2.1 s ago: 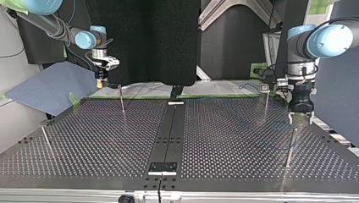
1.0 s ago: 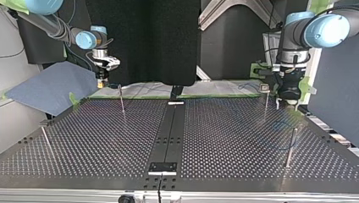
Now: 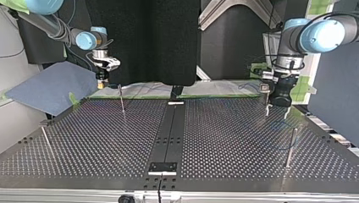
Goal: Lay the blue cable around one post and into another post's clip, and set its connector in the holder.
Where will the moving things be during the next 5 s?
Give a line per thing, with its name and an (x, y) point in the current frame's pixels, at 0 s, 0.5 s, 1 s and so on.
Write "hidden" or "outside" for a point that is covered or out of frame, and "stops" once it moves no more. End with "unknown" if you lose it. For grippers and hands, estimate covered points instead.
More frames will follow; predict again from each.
blue cable: (225, 103) (225, 103) (225, 103) (225, 103) (225, 105) (225, 107) (225, 109) stops
robot's left gripper: (276, 116) (285, 123) (289, 128) (295, 129) (304, 135) (322, 148) (329, 162) (324, 160) (315, 151) (299, 147) (293, 141)

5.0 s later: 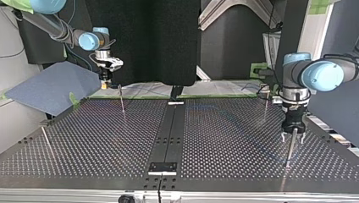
blue cable: (224, 111) (224, 110) (225, 107) (226, 105) stops
robot's left gripper: (293, 141) (287, 137) (286, 134) (284, 133) (282, 128) (282, 125) (315, 123) (345, 123) (357, 132) outside outside

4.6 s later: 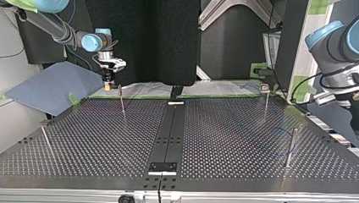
robot's left gripper: outside outside outside (343, 131) (325, 124) (326, 127) (319, 127) (325, 135) (322, 135) (319, 133) (315, 132)

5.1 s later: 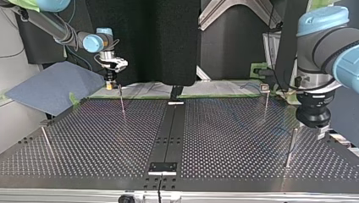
robot's left gripper: (311, 131) (291, 128) (270, 118) (242, 104) (225, 88) (214, 75) (198, 69) (183, 59) (172, 48) (168, 41) (171, 57)
robot's right gripper: (112, 86) (111, 86) (110, 85) (110, 84) (110, 80) (110, 79) (111, 80) stops

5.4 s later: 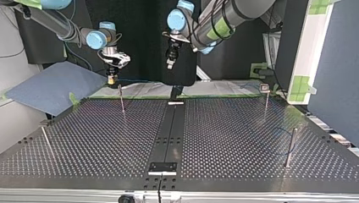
robot's left gripper: (169, 65) (168, 68) (168, 73) (168, 79) (170, 83) (172, 84) (172, 88) (172, 90) (172, 91) (172, 91) (170, 88)

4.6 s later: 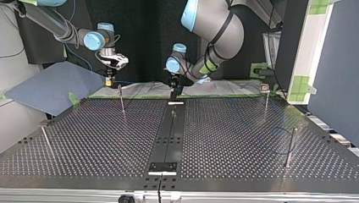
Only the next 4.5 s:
blue cable: (227, 103) (225, 102) (221, 101) (218, 100) (215, 99) (213, 98) stops
robot's left gripper: (172, 91) (169, 87) (160, 87) (154, 85) (151, 82) (145, 83) (143, 82) (146, 85) (147, 86) (149, 88)
robot's right gripper: (111, 82) (106, 81) (102, 82) (98, 84) (94, 85) (88, 89) (87, 89) (86, 90) (87, 89) (85, 87)

